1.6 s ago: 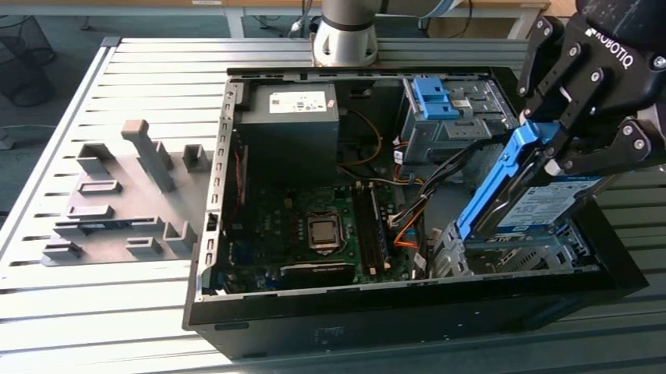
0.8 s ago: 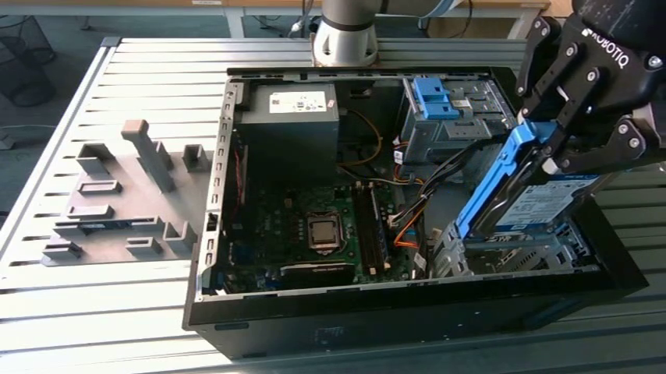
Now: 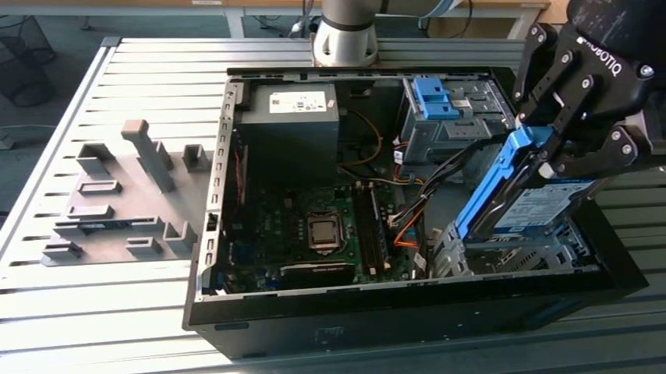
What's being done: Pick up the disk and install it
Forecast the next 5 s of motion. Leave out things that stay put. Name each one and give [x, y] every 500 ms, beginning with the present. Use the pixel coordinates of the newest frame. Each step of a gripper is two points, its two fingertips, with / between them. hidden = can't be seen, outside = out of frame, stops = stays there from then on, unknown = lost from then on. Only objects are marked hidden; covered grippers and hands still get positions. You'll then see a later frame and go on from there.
hard disk in blue caddy: [520, 189] [513, 206] [505, 224] [498, 241] stops
gripper: [517, 155]/[529, 179] [514, 159]/[526, 183] [514, 160]/[526, 183] [512, 158]/[526, 188] [508, 165]/[522, 195] [505, 175]/[516, 198] [508, 189]/[512, 196] [507, 197]/[507, 198] [503, 202]/[503, 203] stops

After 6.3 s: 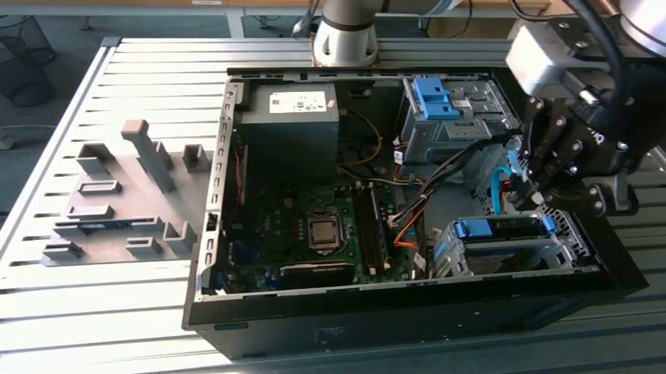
gripper: [524, 201]/[524, 202] [544, 201]/[544, 201] [556, 200]/[556, 201] [548, 191]/[548, 191] [549, 191]/[549, 191] [549, 192]/[549, 194] [545, 192]/[548, 198] [543, 189]/[547, 196] [538, 182]/[545, 193] stops

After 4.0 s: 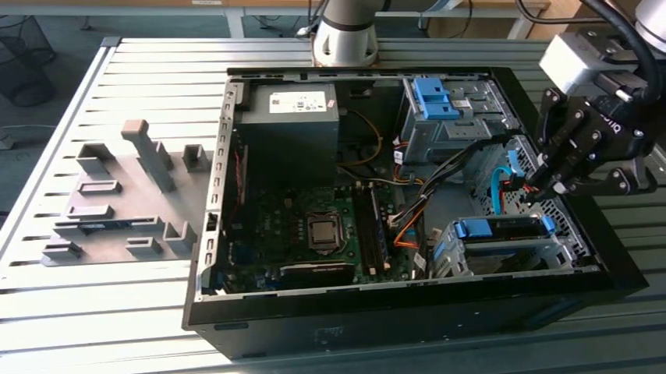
power cable with black connector: [522, 191] [522, 191] [522, 191] [521, 191] [520, 191] [519, 191] [514, 191] [514, 195] [516, 201] stops
gripper: [538, 182]/[545, 193] [538, 185]/[545, 195] [536, 185]/[543, 195] [535, 186]/[542, 196] [535, 187]/[541, 196] [535, 189]/[538, 194] [527, 191]/[530, 195] [526, 194]/[529, 198] [530, 201]/[533, 206] [529, 205]/[532, 209] [528, 207]/[531, 212]

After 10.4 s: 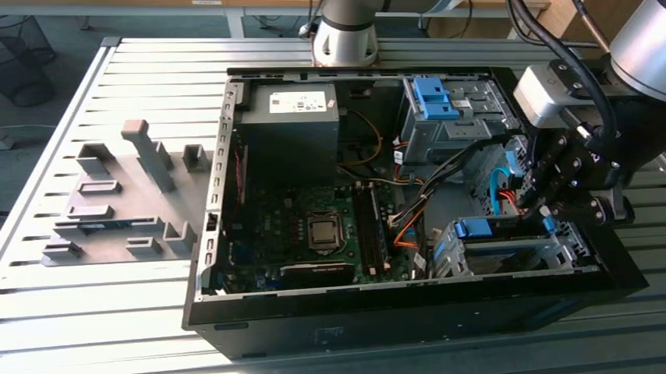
gripper: [529, 204]/[534, 215] [531, 207]/[533, 211] [532, 208]/[532, 209] [532, 208]/[532, 209] [532, 208]/[532, 209] [529, 209]/[530, 209] [526, 209]/[526, 209] [532, 202]/[533, 202] [531, 197]/[531, 198] [524, 194]/[524, 195] [530, 183]/[530, 183]

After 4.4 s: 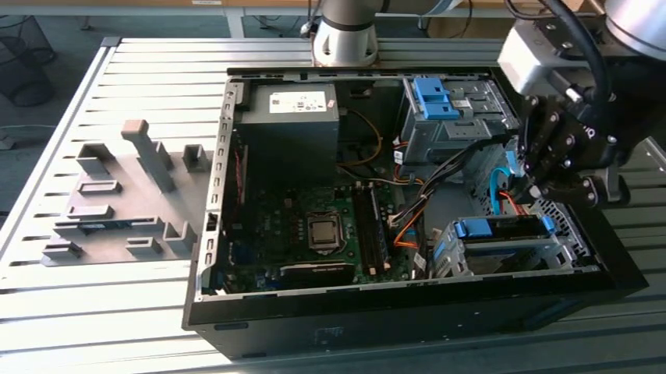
gripper: [523, 196]/[523, 196] [529, 184]/[529, 185] [528, 179]/[529, 179] [525, 175]/[526, 176] [522, 174]/[522, 175] [517, 167]/[520, 173] [516, 169]/[522, 179] [513, 166]/[522, 181] [512, 170]/[520, 185] [511, 173]/[519, 187] [514, 178]/[516, 183]

